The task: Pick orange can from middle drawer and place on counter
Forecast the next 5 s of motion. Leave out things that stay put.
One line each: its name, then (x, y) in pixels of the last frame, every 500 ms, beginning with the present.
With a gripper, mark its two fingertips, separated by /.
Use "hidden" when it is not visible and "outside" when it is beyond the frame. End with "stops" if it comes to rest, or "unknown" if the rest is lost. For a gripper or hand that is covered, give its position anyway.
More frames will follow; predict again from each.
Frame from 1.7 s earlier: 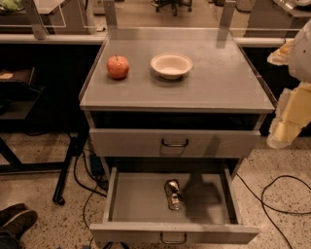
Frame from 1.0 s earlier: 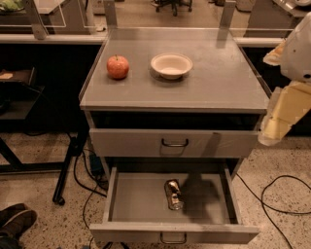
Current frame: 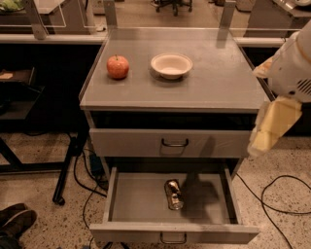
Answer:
yellow two-finger gripper: (254, 152)/(254, 72) (237, 180)/(241, 106) (227, 197)/(232, 128) (213, 211)/(221, 148) (200, 223)/(209, 165) (198, 225)/(207, 168) (194, 222)/(206, 172) (190, 217)/(206, 175) (189, 218)/(205, 178) (186, 219)/(203, 182) (182, 216)/(199, 184)

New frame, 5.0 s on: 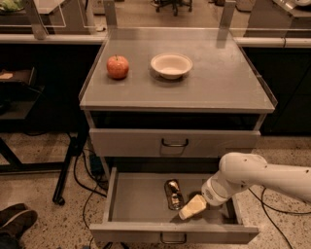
yellow two-finger gripper: (182, 216)/(199, 184) (175, 214)/(192, 183) (168, 213)/(185, 182) (163, 212)/(180, 182) (162, 213)/(178, 182) (158, 204)/(173, 183) (157, 199)/(171, 184) (156, 196)/(169, 183) (157, 195)/(169, 185) (161, 194)/(170, 188) (164, 194)/(171, 191)

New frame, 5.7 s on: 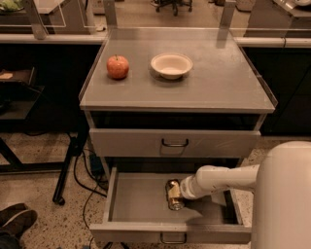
orange can: (175, 195) (176, 195) (177, 195) (180, 195) (189, 197) (200, 194) (218, 190) (236, 186) (246, 180) (256, 174) (257, 165)
yellow two-finger gripper: (169, 194)/(172, 195) (170, 194)/(172, 195) (171, 194)/(173, 195) (174, 194)/(177, 196) (183, 195)/(185, 197) (194, 193)/(195, 196) (211, 188)/(213, 191) (227, 184)/(231, 187) (237, 178)/(243, 180) (248, 172)/(255, 173) (249, 163)/(256, 164)

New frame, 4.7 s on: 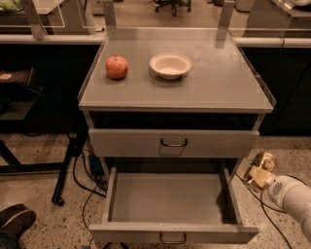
orange can: (259, 172) (255, 161) (251, 151) (250, 140) (252, 128) (256, 126) (262, 124) (277, 119) (276, 112) (276, 89) (282, 72)
yellow two-finger gripper: (251, 170)/(259, 171) (247, 160)/(255, 160) (244, 150)/(252, 149) (242, 139)/(251, 138) (244, 128)/(254, 127) (248, 126)/(258, 125) (254, 124)/(265, 124) (268, 118)/(280, 119) (266, 112)/(279, 112) (267, 90)/(282, 90) (272, 75)/(290, 77)

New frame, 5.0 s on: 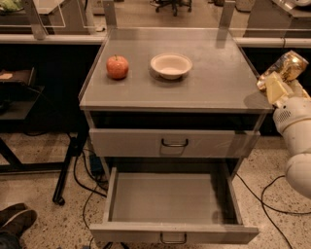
orange can: (282, 72) (265, 79) (249, 84) (251, 81) (257, 74) (258, 74) (255, 77) (253, 79) (251, 83) (249, 85) (249, 85)
yellow two-finger gripper: (272, 75)/(290, 77) (255, 81)/(275, 83) (241, 88)/(261, 88) (242, 84)/(263, 85) (247, 77)/(268, 79) (248, 77)/(269, 79) (246, 81)/(268, 81) (244, 84)/(267, 83) (242, 88)/(265, 85) (240, 91)/(263, 87) (240, 91)/(262, 88)

